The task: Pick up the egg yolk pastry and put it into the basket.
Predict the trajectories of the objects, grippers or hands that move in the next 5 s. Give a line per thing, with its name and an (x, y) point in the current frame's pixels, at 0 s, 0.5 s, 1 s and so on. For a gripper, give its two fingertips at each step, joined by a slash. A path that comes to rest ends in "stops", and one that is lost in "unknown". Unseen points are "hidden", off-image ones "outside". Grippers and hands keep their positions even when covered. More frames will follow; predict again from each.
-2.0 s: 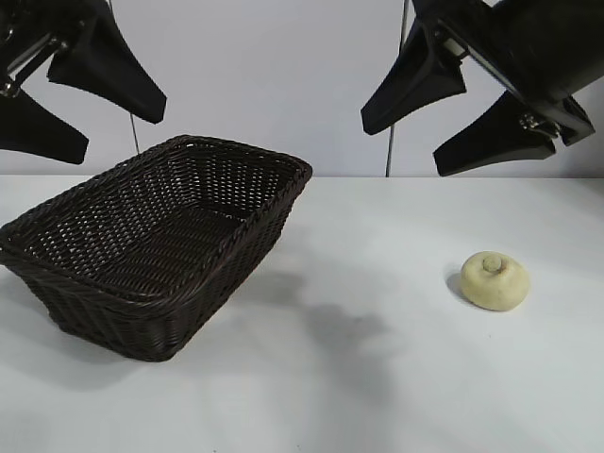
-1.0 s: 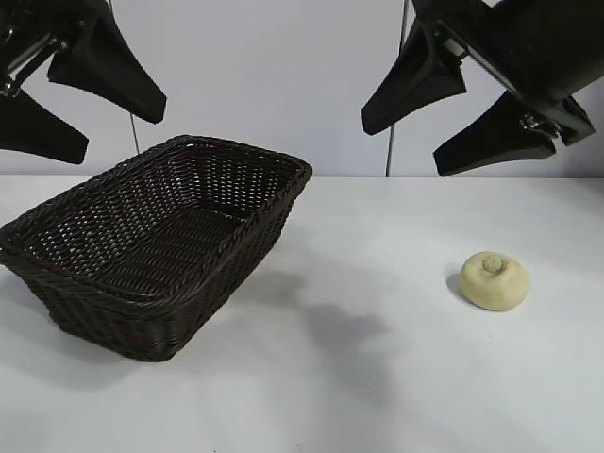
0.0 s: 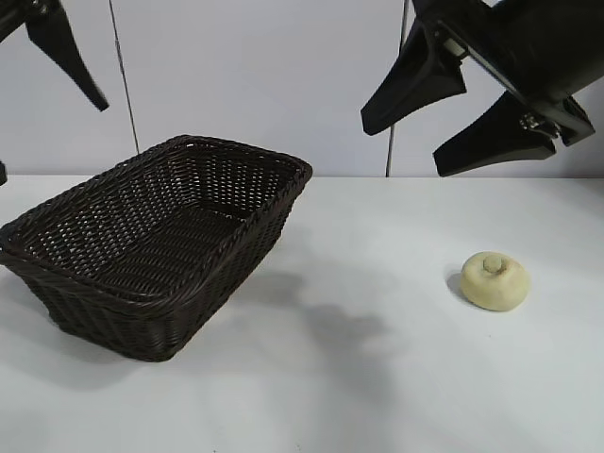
dark wicker basket: (156, 244) (156, 244) (156, 244) (156, 244) (158, 245) (166, 246) (176, 250) (192, 208) (208, 215) (263, 220) (237, 216)
robot's left gripper: (20, 172)/(89, 126) outside/(47, 189) (20, 301)/(87, 249) (43, 334)/(103, 282) (60, 346)/(97, 314) (79, 331)/(88, 322) (76, 323)/(86, 314) (89, 262)/(99, 254) (87, 261)/(98, 254) (133, 244)/(143, 239) (136, 223)/(145, 220)

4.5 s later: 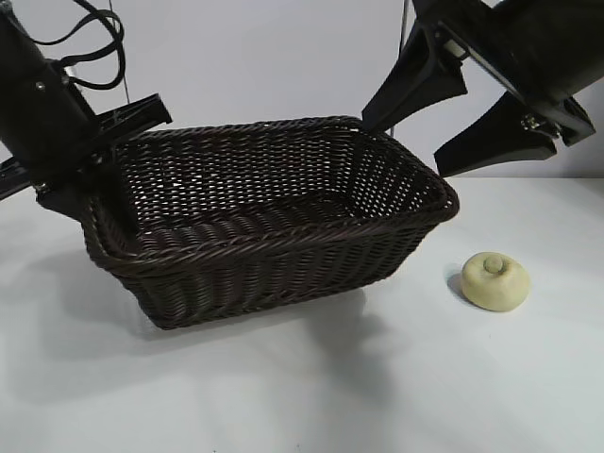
dark wicker basket: (264, 220) (238, 216) (213, 213) (219, 224) (230, 245) (237, 258) (238, 261) stops
robot's left gripper: (130, 245)/(141, 240) (140, 224)/(149, 221) (96, 218)/(104, 215) (120, 219)/(128, 216) (127, 227)/(135, 224) (131, 262)/(139, 260) (121, 264)/(160, 249) (100, 209)/(145, 194) (35, 166)/(84, 163) outside outside

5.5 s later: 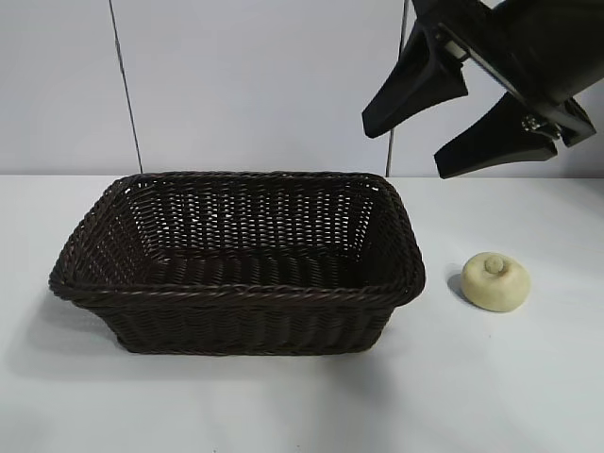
robot's right gripper: (376, 141)/(423, 171) (376, 141)/(423, 171) (376, 141)/(423, 171) (376, 141)/(423, 171) (375, 136)/(423, 167) (404, 134)/(457, 153) (500, 158)/(555, 175) (506, 174)/(560, 190) (475, 252)/(524, 269) (475, 277)/(508, 289) (495, 280)/(500, 281)

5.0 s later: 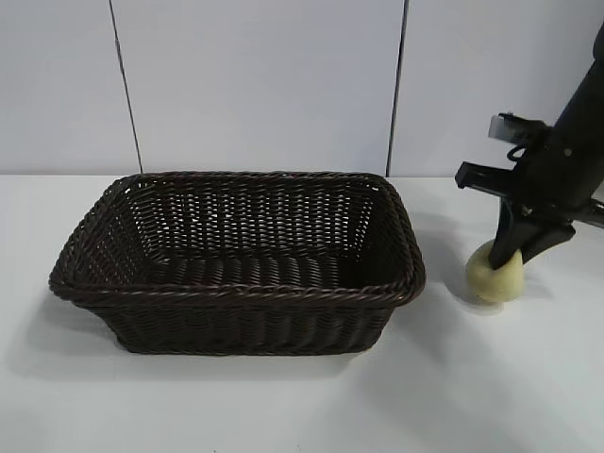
yellow egg yolk pastry: (494, 272) (474, 192) (419, 128) (262, 121) (252, 228) (258, 269) (262, 270) stops
robot's right gripper: (496, 274)/(501, 275) (521, 147)/(526, 148) (405, 121)/(409, 123) (258, 119)/(263, 122) (251, 227)/(256, 228) (237, 242)/(270, 253) (219, 233)/(269, 248) (287, 171)/(337, 175) (431, 147)/(481, 150) (552, 144)/outside (563, 157)/outside

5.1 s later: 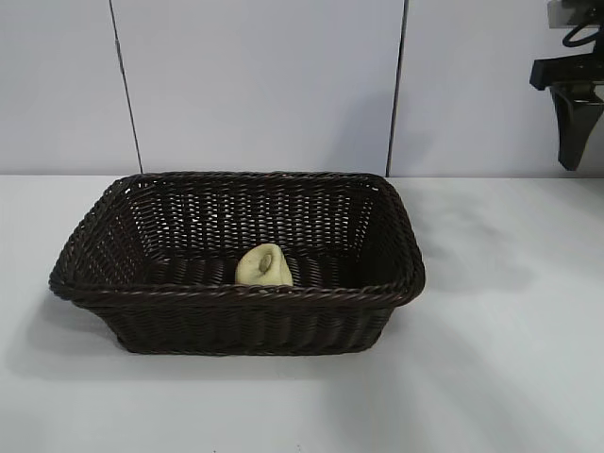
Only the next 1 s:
robot's right gripper: (581, 171)/outside outside outside

